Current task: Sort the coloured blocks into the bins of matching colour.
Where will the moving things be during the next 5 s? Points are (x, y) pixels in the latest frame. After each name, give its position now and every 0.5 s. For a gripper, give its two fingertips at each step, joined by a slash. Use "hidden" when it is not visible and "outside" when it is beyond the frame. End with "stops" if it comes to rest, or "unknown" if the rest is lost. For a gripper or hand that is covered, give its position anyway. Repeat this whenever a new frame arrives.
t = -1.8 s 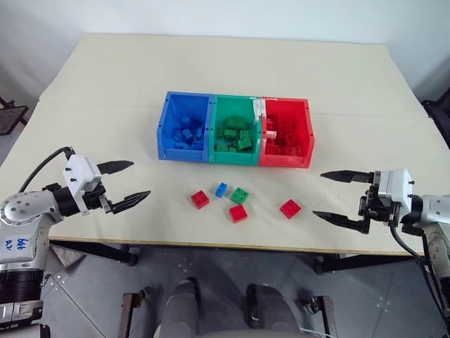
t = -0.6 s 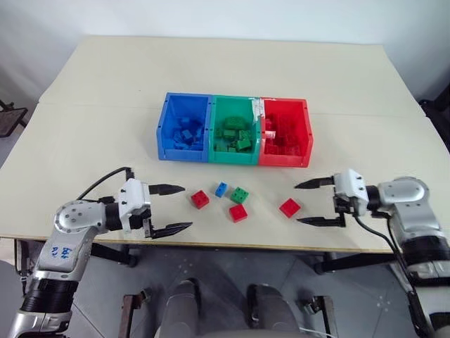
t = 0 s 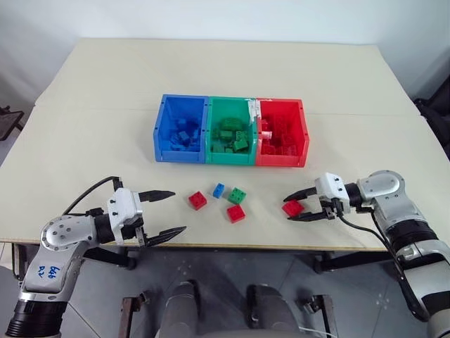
red block: (292, 208) (290, 117) (279, 127) (267, 138) (264, 137) (263, 137) (263, 137) (265, 138) (264, 138) (261, 138) (259, 137)
green block: (237, 196) (231, 196) (232, 197) (232, 197) (229, 197) (229, 197) (231, 195) (241, 187) (237, 174) (224, 159) (214, 146)
red block: (236, 213) (231, 215) (231, 215) (231, 215) (229, 215) (228, 215) (228, 216) (228, 217) stops
small blue block: (219, 190) (212, 192) (213, 192) (214, 192) (210, 192) (210, 192) (210, 192) (211, 193) (210, 193) stops
red block: (198, 201) (192, 203) (192, 203) (193, 203) (190, 204) (189, 204) (189, 204) (190, 204) (189, 205) stops
left gripper: (176, 194)/(186, 227) (167, 170)/(188, 196) (180, 176)/(195, 205) (194, 182)/(202, 214) (170, 189)/(181, 220) (163, 194)/(177, 224) (164, 193)/(180, 223) (172, 185)/(187, 215) (172, 181)/(188, 211) (168, 179)/(185, 207) (172, 178)/(188, 207)
right gripper: (283, 201)/(287, 218) (293, 108)/(277, 122) (322, 148)/(308, 170) (351, 188)/(339, 219) (284, 174)/(277, 204) (244, 173)/(236, 200) (230, 176)/(221, 199) (242, 177)/(235, 193) (249, 165)/(241, 182) (252, 144)/(241, 167) (267, 136)/(254, 165)

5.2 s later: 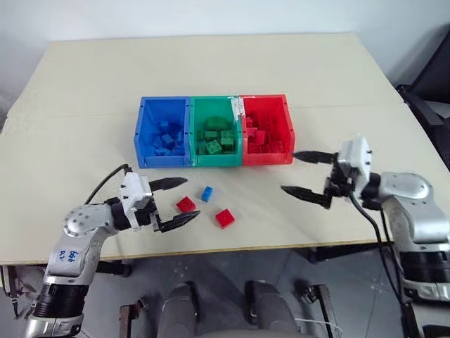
red block: (259, 137) (258, 137) (260, 137) (259, 137) (261, 138) (262, 138) (267, 139) stops
green block: (214, 146) (212, 147) (215, 147) (213, 147) (215, 148) (217, 148) (221, 147) (225, 148) (225, 148) (223, 148) (221, 148)
red block: (225, 218) (224, 218) (226, 218) (223, 217) (220, 211) (221, 209) (241, 159) (270, 127) (277, 147) (275, 146) (273, 145)
small blue block: (207, 194) (206, 193) (208, 193) (207, 193) (209, 192) (210, 192) (213, 193) stops
red block: (186, 206) (185, 205) (188, 205) hidden (187, 205) hidden hidden (199, 204) stops
left gripper: (188, 180)/(200, 211) (182, 183)/(192, 215) (167, 194)/(179, 224) (222, 205)/(233, 236) (219, 204)/(235, 231) (221, 202)/(231, 214) (241, 152)/(252, 164) (266, 109)/(280, 126) (238, 128)/(253, 154) (160, 168)/(174, 198) (161, 180)/(178, 206)
right gripper: (292, 154)/(281, 187) (313, 182)/(307, 216) (304, 179)/(301, 216) (318, 187)/(312, 224) (323, 192)/(315, 228) (323, 188)/(313, 224) (338, 174)/(318, 205) (354, 158)/(323, 183) (337, 161)/(312, 189) (307, 175)/(297, 210) (305, 184)/(299, 220)

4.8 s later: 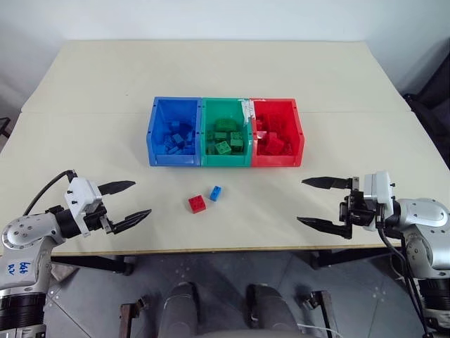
small blue block: (215, 194) (212, 194) (214, 193) (214, 193) (216, 193) (215, 193) (217, 190) (191, 176) (173, 171) (172, 177) (173, 179)
left gripper: (136, 182)/(152, 210) (198, 175)/(217, 199) (206, 184)/(220, 198) (208, 177)/(217, 185) (195, 173)/(202, 182) (206, 178)/(216, 193) (212, 183)/(221, 194) (187, 174)/(195, 181) (153, 160)/(168, 170) (141, 151)/(164, 168) (148, 154)/(172, 172)
right gripper: (302, 182)/(297, 218) (309, 189)/(302, 225) (310, 189)/(302, 225) (312, 185)/(301, 221) (314, 181)/(302, 215) (314, 182)/(301, 217) (314, 183)/(300, 217) (313, 176)/(299, 211) (303, 165)/(288, 202) (298, 164)/(283, 200) (298, 165)/(284, 201)

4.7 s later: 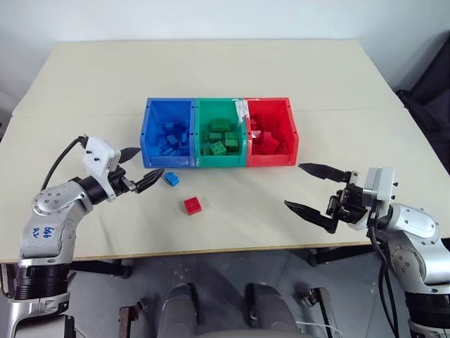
red block: (266, 137) (270, 137) (273, 137) (275, 137) (275, 137) (275, 137) (272, 136) (272, 136) (273, 136) (274, 137) (276, 137)
green block: (218, 148) (221, 148) (224, 148) (226, 148) (226, 148) (226, 148) (222, 147) (223, 147) (224, 147) stops
red block: (270, 144) (273, 145) (276, 145) (278, 146) (278, 146) (278, 146) (275, 145) (275, 145) (276, 145) stops
small blue block: (172, 179) (173, 179) (175, 178) (178, 173) (180, 152) (181, 130) (174, 137) (174, 137) (174, 137) (176, 136) (179, 136)
red block: (192, 206) (194, 206) (195, 206) (196, 206) (196, 206) (196, 206) (193, 207) (194, 207) (195, 207) (200, 202) (206, 196)
left gripper: (141, 149)/(165, 169) (152, 157)/(176, 174) (163, 166)/(187, 178) (174, 169)/(192, 175) (177, 146)/(193, 152) (180, 123)/(194, 130) (155, 125)/(180, 144) (108, 175)/(130, 199) (167, 185)/(179, 215) (189, 184)/(201, 207) (207, 188)/(217, 203)
right gripper: (298, 165)/(284, 201) (299, 165)/(284, 200) (299, 164)/(284, 199) (302, 162)/(285, 197) (306, 155)/(287, 188) (309, 148)/(288, 180) (306, 154)/(288, 189) (288, 175)/(282, 215) (293, 185)/(288, 224) (306, 185)/(297, 222) (314, 185)/(302, 221)

